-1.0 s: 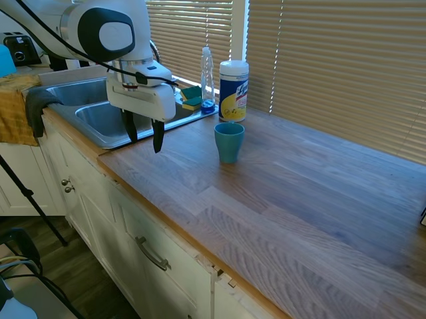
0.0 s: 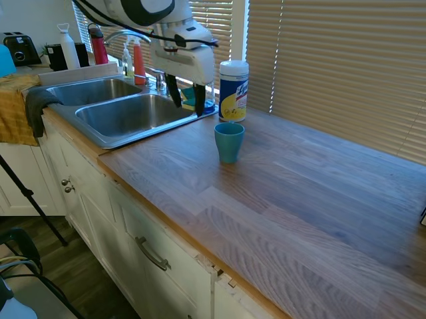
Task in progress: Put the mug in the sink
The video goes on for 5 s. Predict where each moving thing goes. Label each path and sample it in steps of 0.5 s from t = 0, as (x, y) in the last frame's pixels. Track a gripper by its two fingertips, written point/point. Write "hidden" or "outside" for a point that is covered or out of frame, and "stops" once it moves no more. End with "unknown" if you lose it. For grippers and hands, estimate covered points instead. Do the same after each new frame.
teal mug: (229, 142) (229, 142) (229, 142) (229, 142) (229, 142) (214, 123) (196, 102) (163, 93) (153, 115) (154, 131) hidden
gripper: (201, 114)/(181, 106) (226, 125)/(210, 117) (230, 142)/(215, 134) (226, 143)/(216, 137) (224, 142)/(219, 139) (219, 134)/(219, 134) (194, 102)/(194, 102) (152, 88)/(151, 88) (146, 117)/(146, 117) (153, 141)/(152, 140) (153, 142)/(153, 142)

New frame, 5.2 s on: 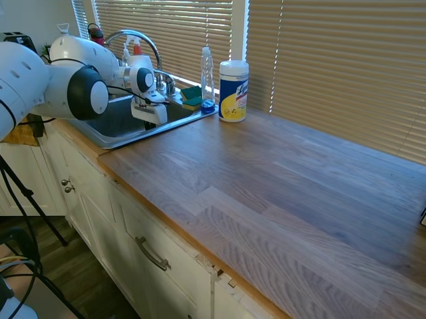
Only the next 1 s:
gripper: (153, 141)/(153, 141) (155, 139)/(151, 137) (156, 117)/(147, 114)

